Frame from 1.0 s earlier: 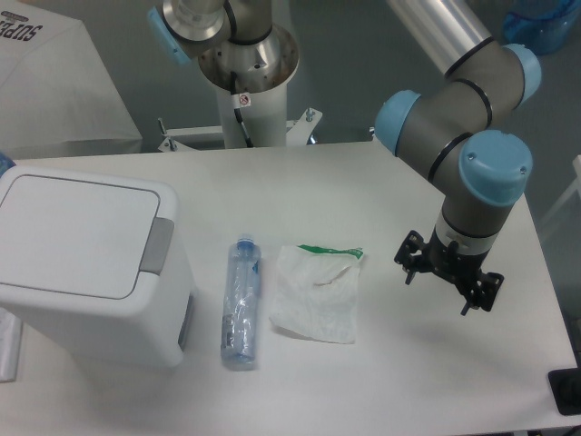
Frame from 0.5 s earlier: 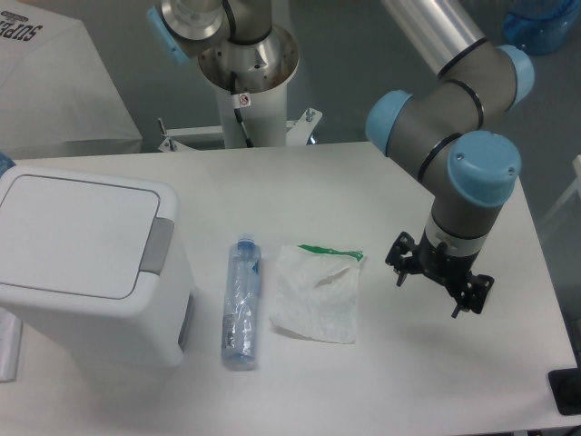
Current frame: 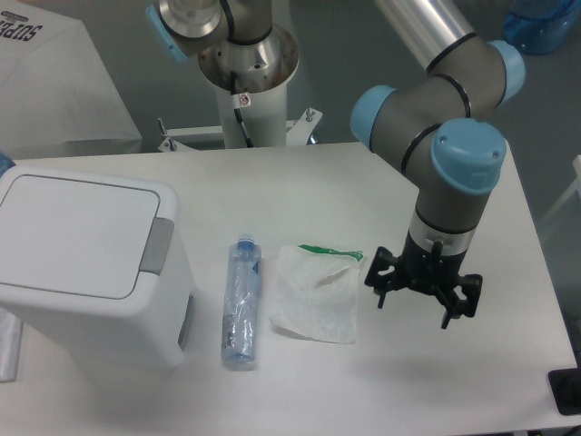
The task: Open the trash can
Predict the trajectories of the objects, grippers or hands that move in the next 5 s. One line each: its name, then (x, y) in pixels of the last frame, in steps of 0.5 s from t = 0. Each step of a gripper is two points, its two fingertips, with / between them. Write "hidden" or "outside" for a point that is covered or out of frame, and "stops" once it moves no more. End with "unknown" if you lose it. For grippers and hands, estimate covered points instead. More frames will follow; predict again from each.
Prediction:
gripper: (446, 324)/(386, 307) (402, 327)/(340, 312) (297, 312)/(233, 284) (235, 282)/(173, 245) (219, 285)/(159, 248) (220, 284)/(162, 248) (220, 285)/(162, 249) (219, 290)/(162, 254) (218, 288)/(159, 252) (269, 287)/(206, 255) (367, 312)/(303, 289)

